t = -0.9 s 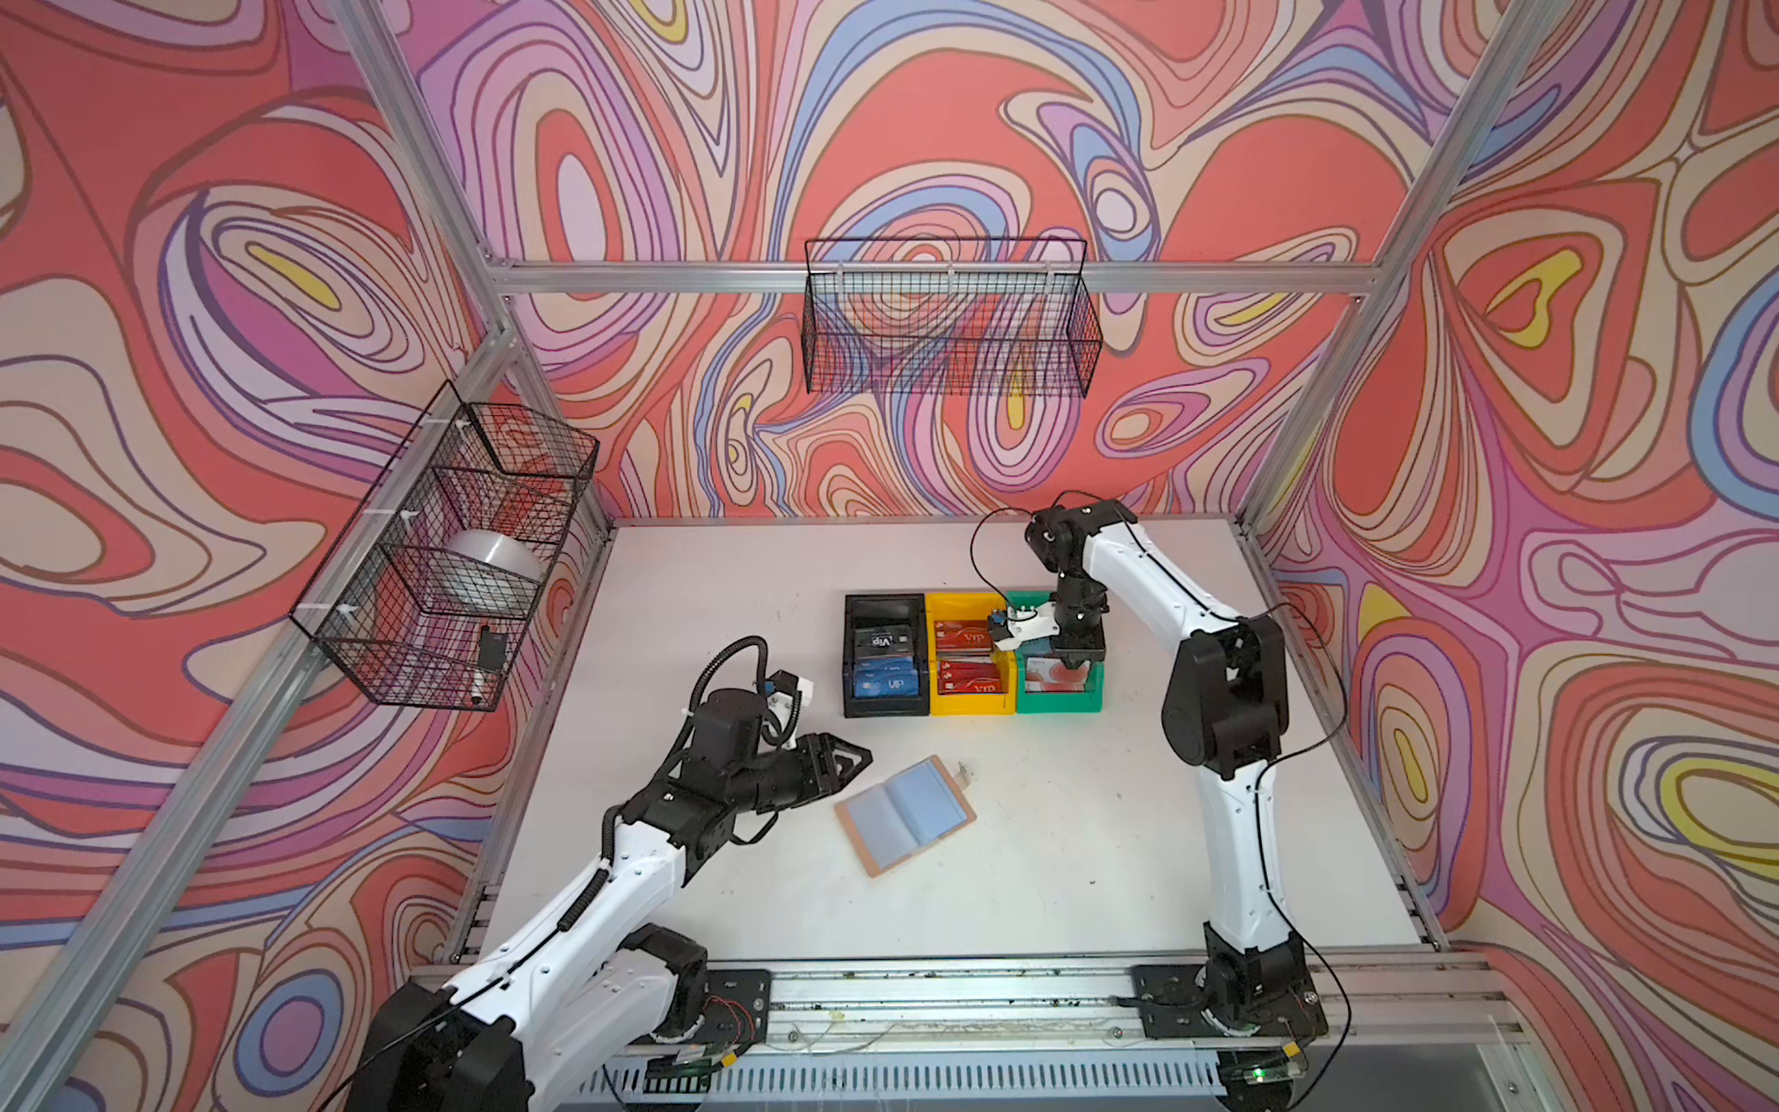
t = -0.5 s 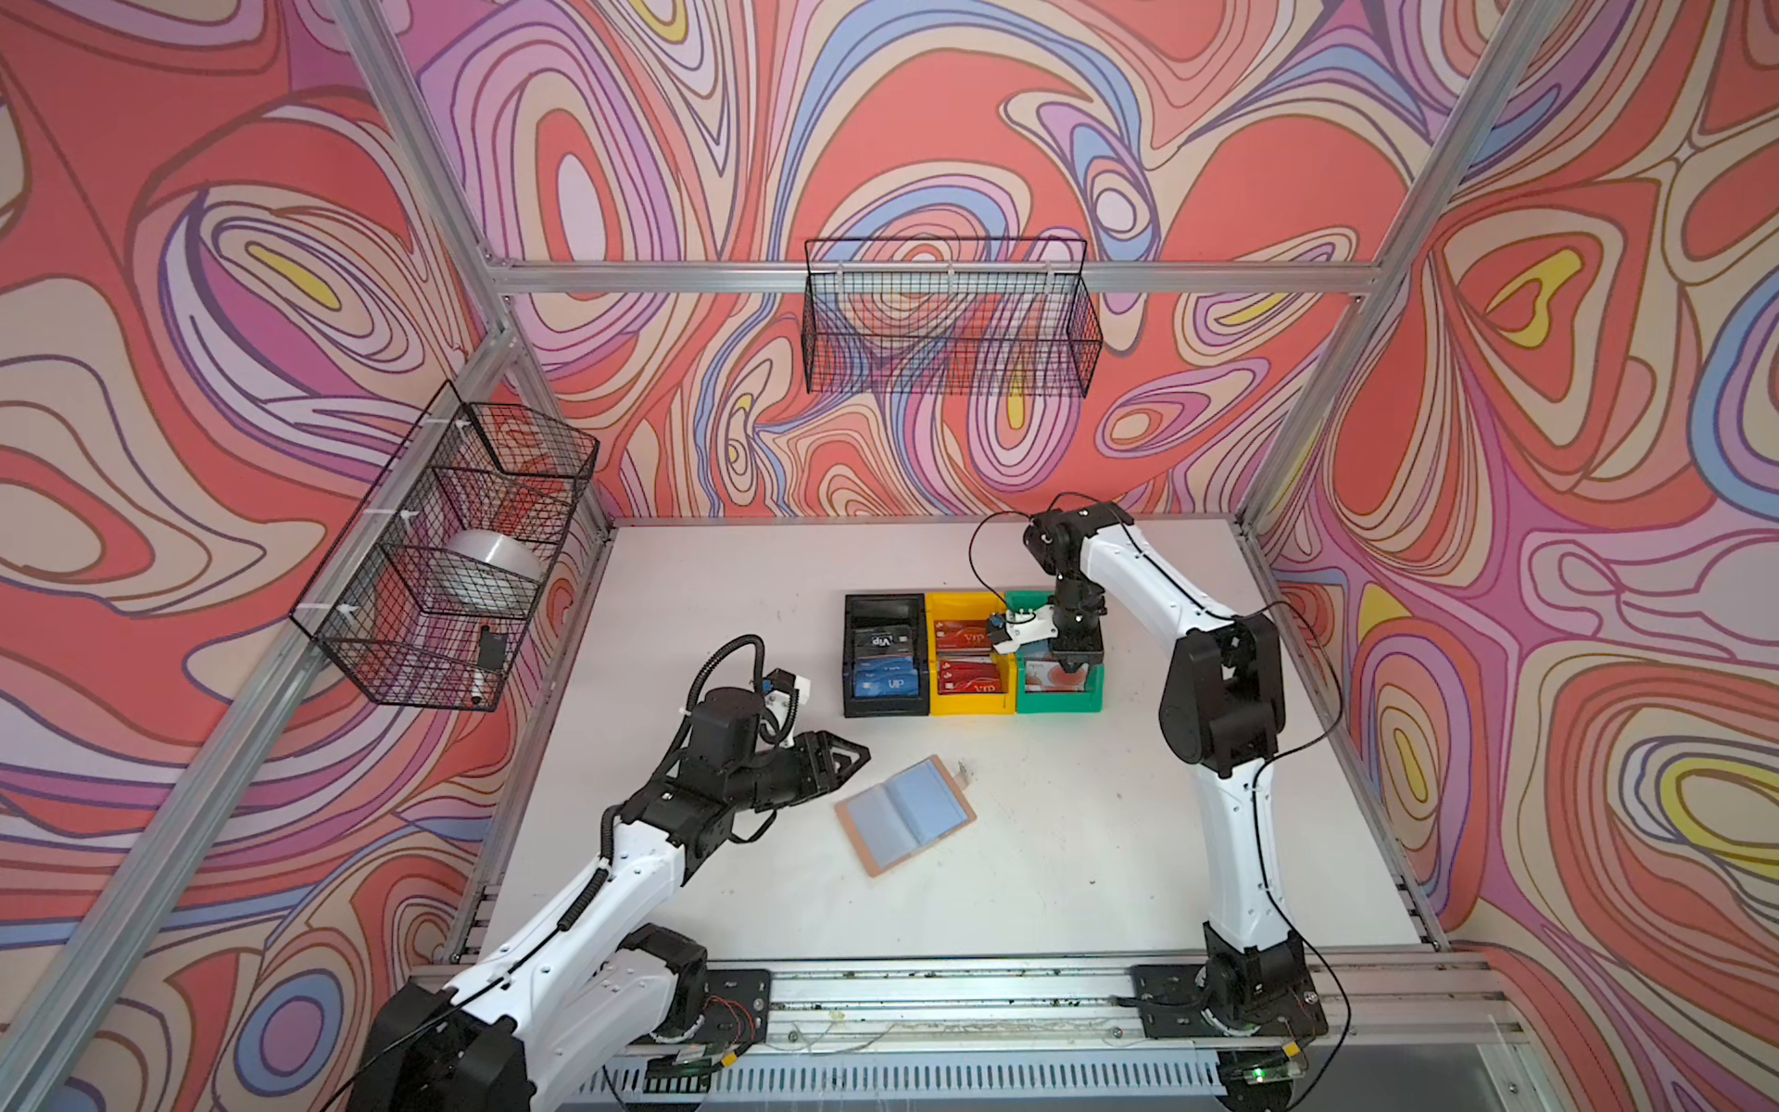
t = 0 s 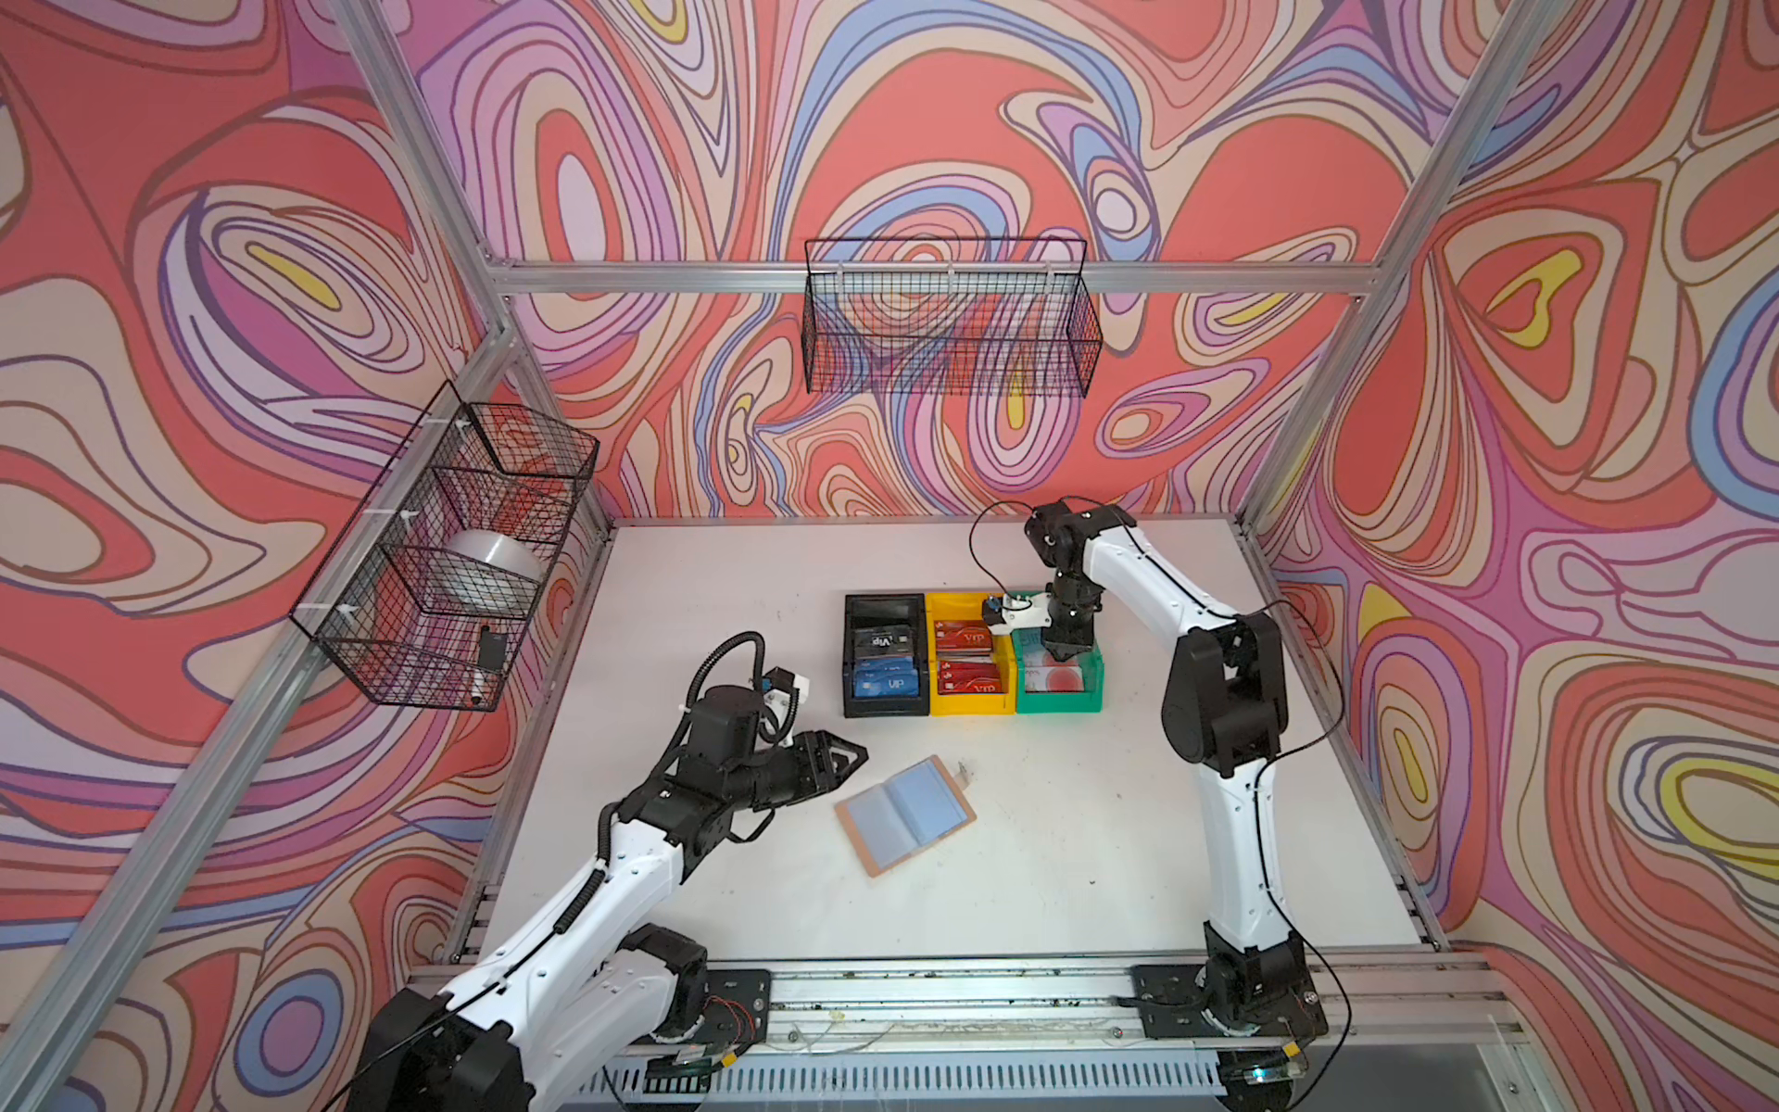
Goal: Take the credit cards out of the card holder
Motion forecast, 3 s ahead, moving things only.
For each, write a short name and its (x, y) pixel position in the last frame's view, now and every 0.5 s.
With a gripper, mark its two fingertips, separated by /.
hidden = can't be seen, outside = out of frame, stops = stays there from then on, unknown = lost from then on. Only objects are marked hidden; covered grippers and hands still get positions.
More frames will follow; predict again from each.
robot's left gripper: (849, 760)/(866, 754) (743, 685)/(785, 683) (710, 698)/(777, 699) (675, 694)/(742, 687) (694, 684)/(756, 683) stops
robot's right gripper: (1061, 660)/(1062, 647) (1113, 588)/(1181, 559) (1109, 663)/(1176, 658) (1101, 646)/(1167, 640) stops

